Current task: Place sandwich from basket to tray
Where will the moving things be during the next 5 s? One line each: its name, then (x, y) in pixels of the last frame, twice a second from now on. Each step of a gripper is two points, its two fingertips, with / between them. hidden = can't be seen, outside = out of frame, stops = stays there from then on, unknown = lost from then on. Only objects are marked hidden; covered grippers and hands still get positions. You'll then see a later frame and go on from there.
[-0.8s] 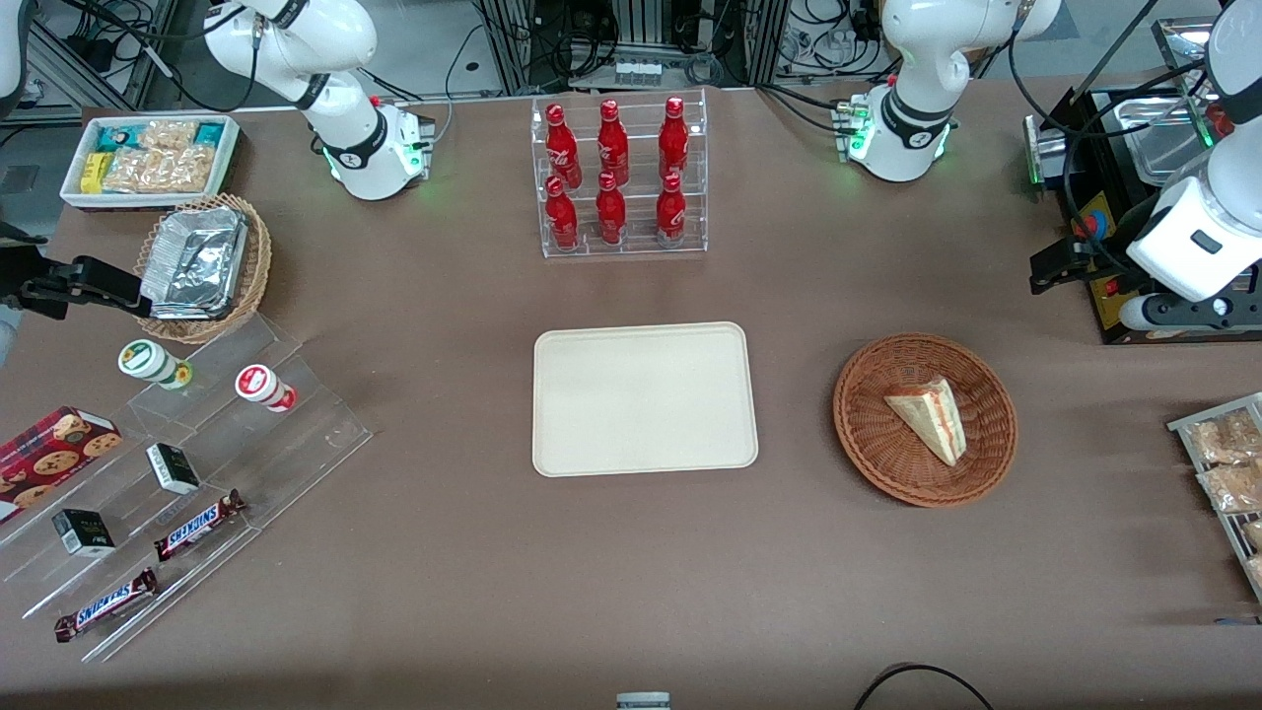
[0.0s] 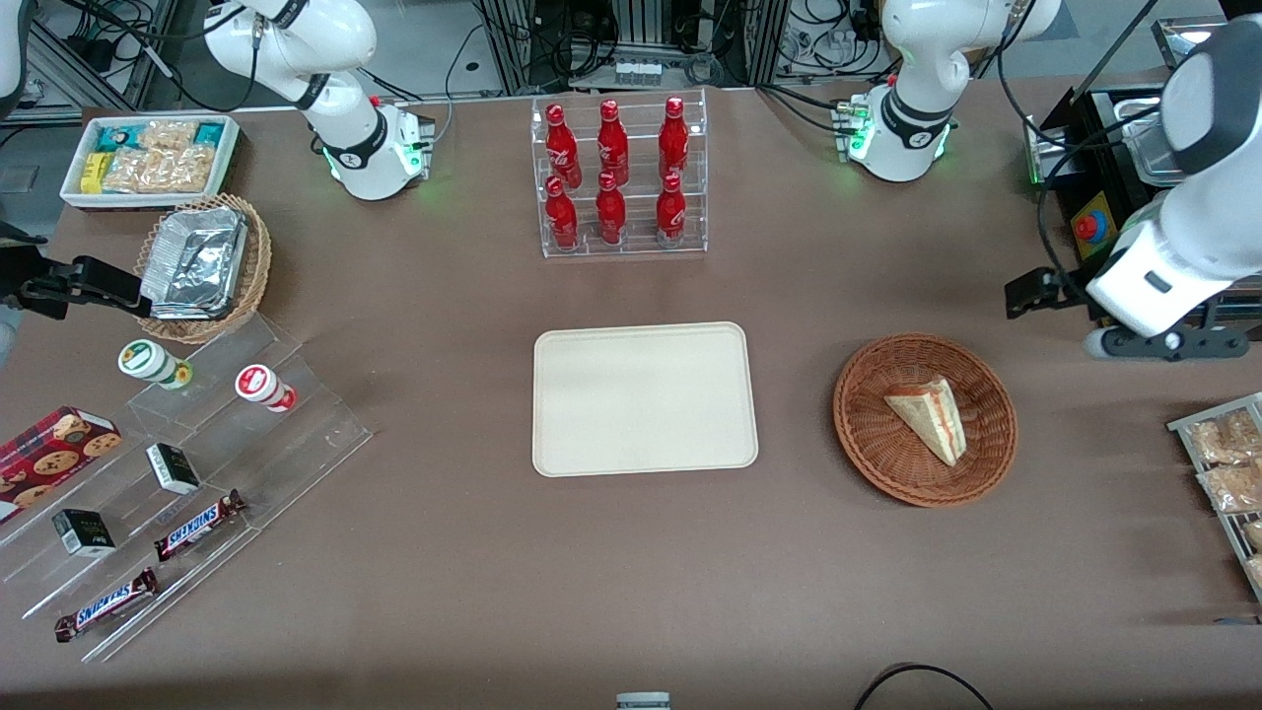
triangular sandwich: (931, 418) (931, 418) (931, 418) (931, 418) (931, 418) (931, 418) (931, 418) (931, 418) (932, 415) (922, 417) (852, 417)
gripper: (1009, 315)/(1084, 315) (978, 345)/(1046, 346) (958, 364)/(1021, 363) (948, 383)/(1004, 370) (933, 397)/(975, 365) (919, 406)/(956, 369) (914, 417)/(949, 381) (909, 421)/(942, 388) (917, 405)/(932, 393) (921, 402)/(930, 396) (843, 393)/(853, 389)

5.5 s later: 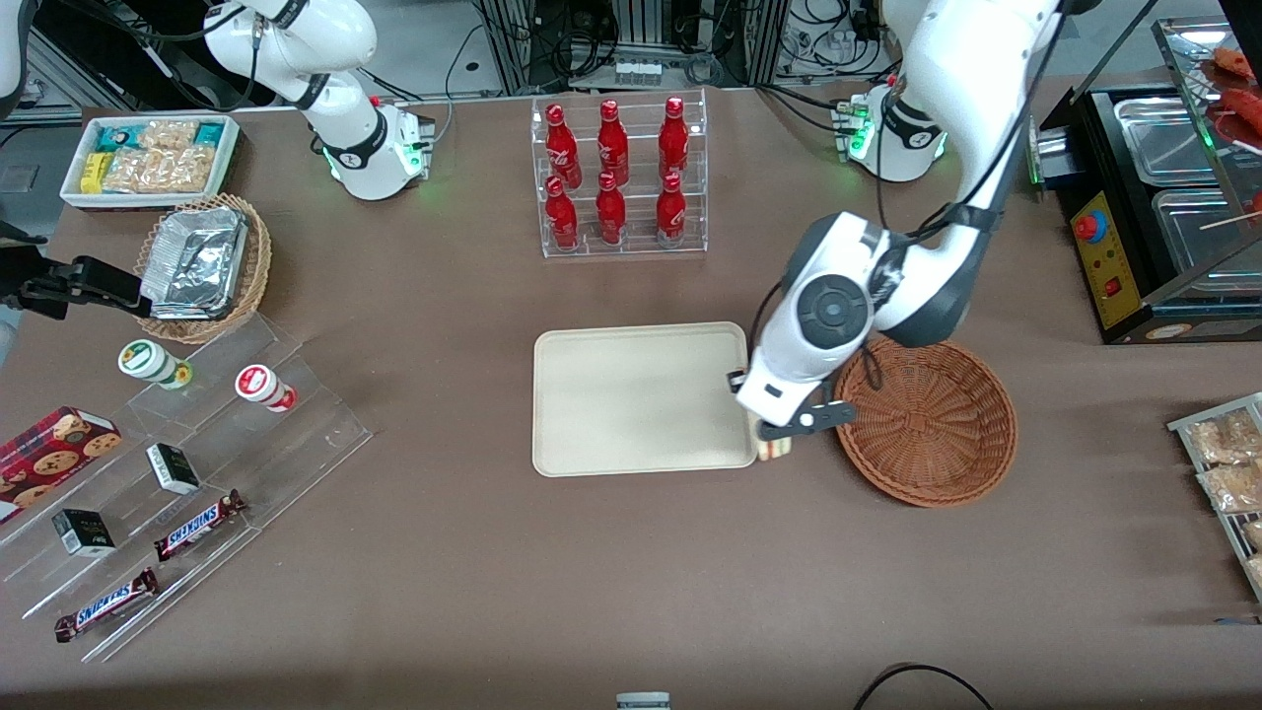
triangular sandwich: (771, 416) (683, 414) (666, 406) (649, 397) stops
gripper: (758, 388)/(768, 386) (672, 392)/(682, 390) (626, 391)/(636, 389) (641, 373)/(651, 372) (644, 371)/(654, 369) (641, 374)/(658, 371) (623, 377)/(677, 366) (672, 353)/(736, 345) (807, 358)/(876, 355) (906, 339)/(977, 338) (962, 328)/(1035, 331)

